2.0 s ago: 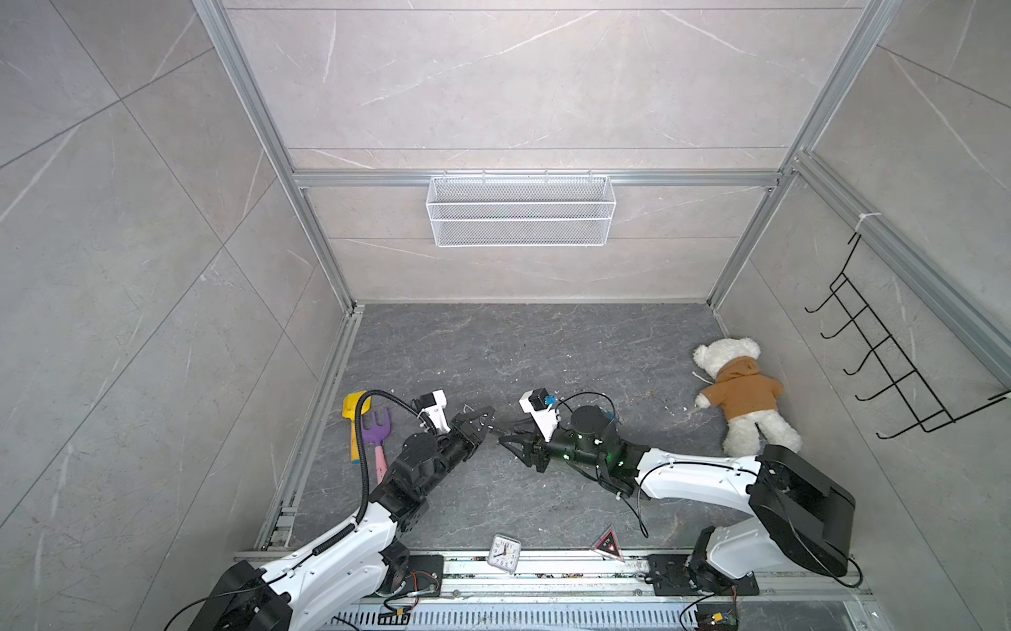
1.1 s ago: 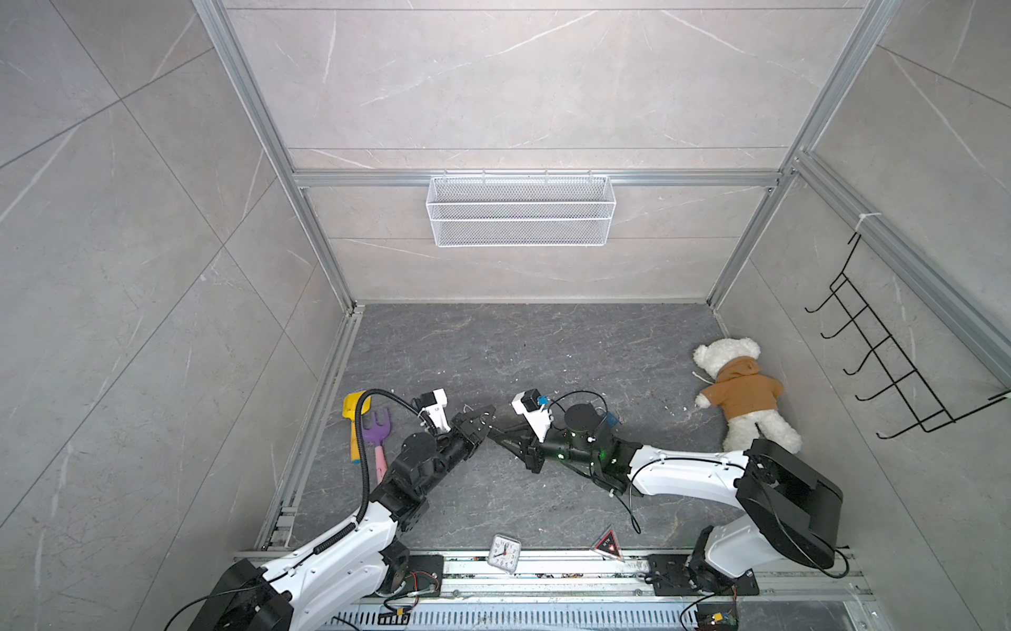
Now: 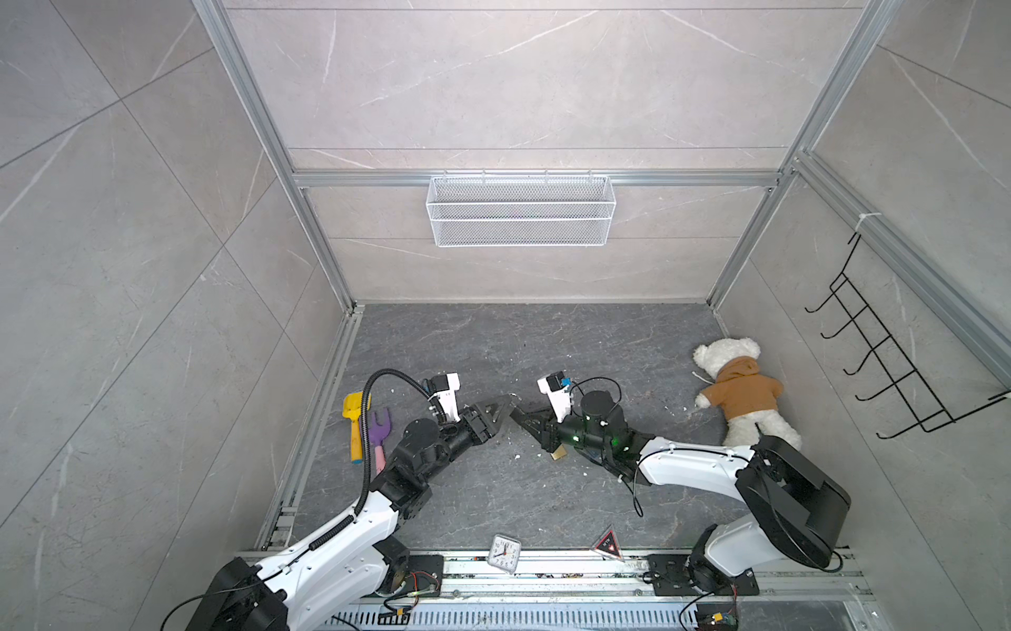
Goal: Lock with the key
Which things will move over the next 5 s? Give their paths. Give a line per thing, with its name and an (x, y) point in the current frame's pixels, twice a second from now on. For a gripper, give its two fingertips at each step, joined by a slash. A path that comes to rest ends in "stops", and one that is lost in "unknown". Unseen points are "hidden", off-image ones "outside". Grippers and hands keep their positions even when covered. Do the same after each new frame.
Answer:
black padlock: (501, 410) (508, 413) (517, 423) (527, 431) (533, 431) stops
small silver key: (512, 402) (528, 408) (532, 426) (538, 440) (541, 445) (542, 446) (545, 445) (550, 443) stops
left gripper: (498, 405)/(502, 415) (505, 408)/(509, 420) (516, 418)/(518, 429) (528, 423)/(529, 436) (536, 419)/(535, 437) (544, 425)/(540, 439) stops
right gripper: (513, 409)/(510, 413) (528, 413)/(526, 419) (533, 428)/(532, 435) (538, 440)/(537, 446) (541, 445)/(537, 453) (542, 446)/(538, 453) (544, 445)/(540, 452) (548, 443)/(545, 449) stops

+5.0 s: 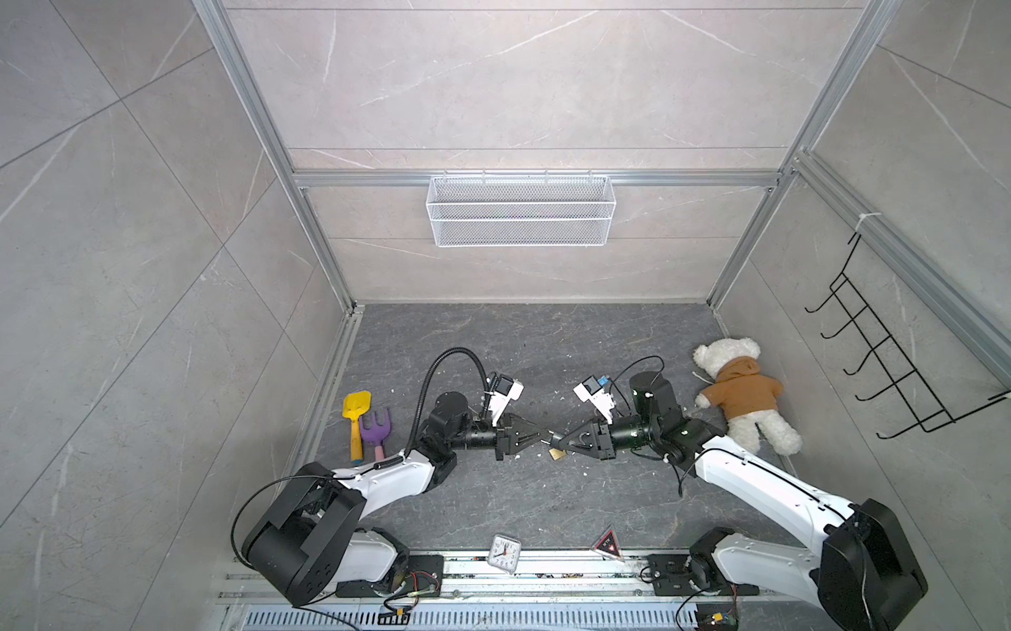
right gripper: (554, 439)/(551, 445) (557, 437)/(554, 444) (558, 437)/(554, 443) (559, 439)/(556, 447) (560, 441)/(557, 451) (562, 442)/(559, 451) (562, 441)/(559, 450) (562, 436)/(560, 446) (562, 424)/(566, 434) stops

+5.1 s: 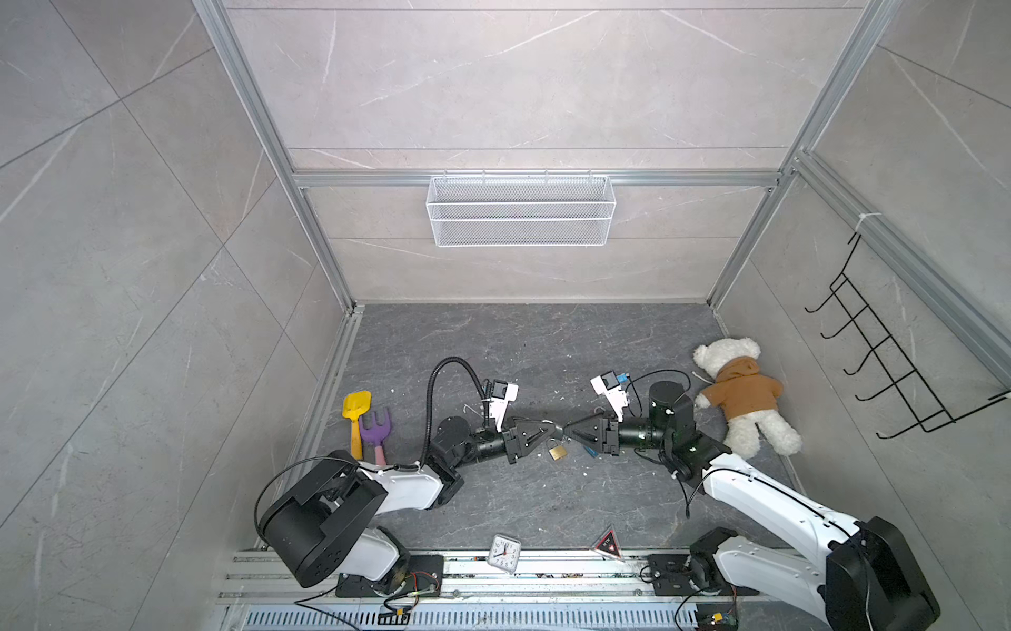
black padlock: (545, 429) (543, 428) (541, 425) (538, 424) (532, 417) (524, 419) (512, 450) (518, 459) (520, 456) stops
small silver key: (559, 429) (558, 428) (558, 426) (557, 427) (557, 429) (557, 425) (552, 417) (539, 429) (536, 433) stops
left gripper: (543, 426)/(545, 435) (541, 424)/(544, 434) (540, 421)/(543, 432) (536, 420)/(539, 431) (530, 411)/(530, 422) (522, 412)/(518, 422) (512, 442)/(507, 453) (518, 451)/(512, 461) (522, 447)/(514, 456) (525, 443)/(517, 451) (521, 436)/(513, 447)
right gripper: (562, 426)/(564, 432) (562, 425)/(565, 432) (562, 424)/(566, 431) (562, 425)/(566, 431) (562, 426)/(566, 432) (561, 423)/(563, 429) (557, 417)/(555, 422) (542, 427)/(540, 432) (539, 430)/(537, 435) stops

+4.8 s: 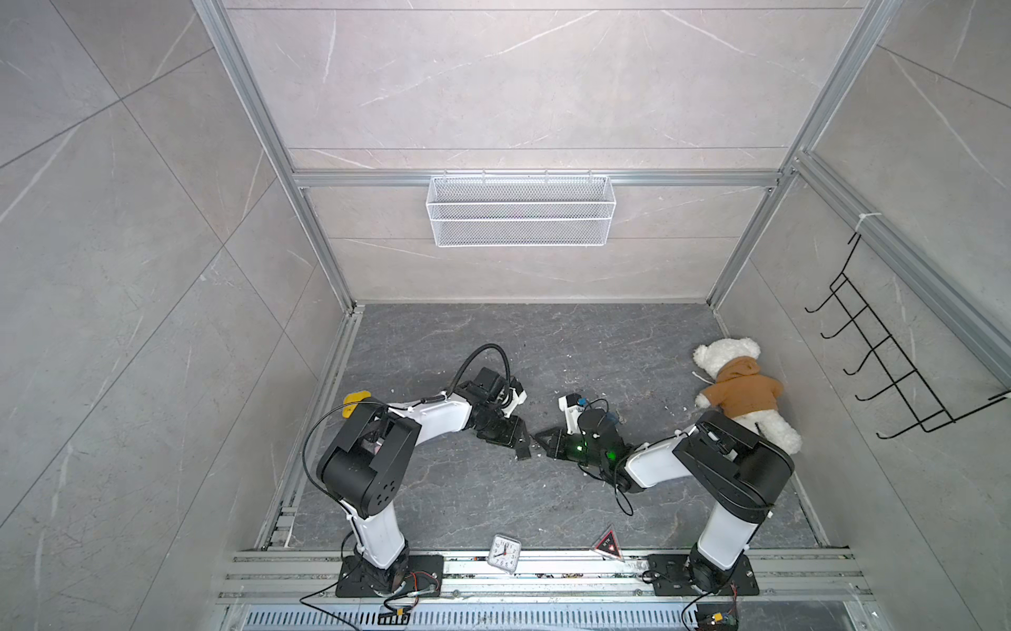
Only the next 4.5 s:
left gripper: (528, 440)/(518, 448) (511, 431)/(505, 445) (494, 421)/(491, 441) (473, 412)/(474, 437) (439, 407)/(442, 429) (413, 402)/(418, 423) stops
right gripper: (534, 434)/(532, 440) (537, 424)/(540, 438) (540, 414)/(548, 437) (546, 405)/(558, 436) (567, 404)/(575, 437) (591, 403)/(595, 436) (622, 396)/(623, 422) (643, 390)/(640, 413) stops

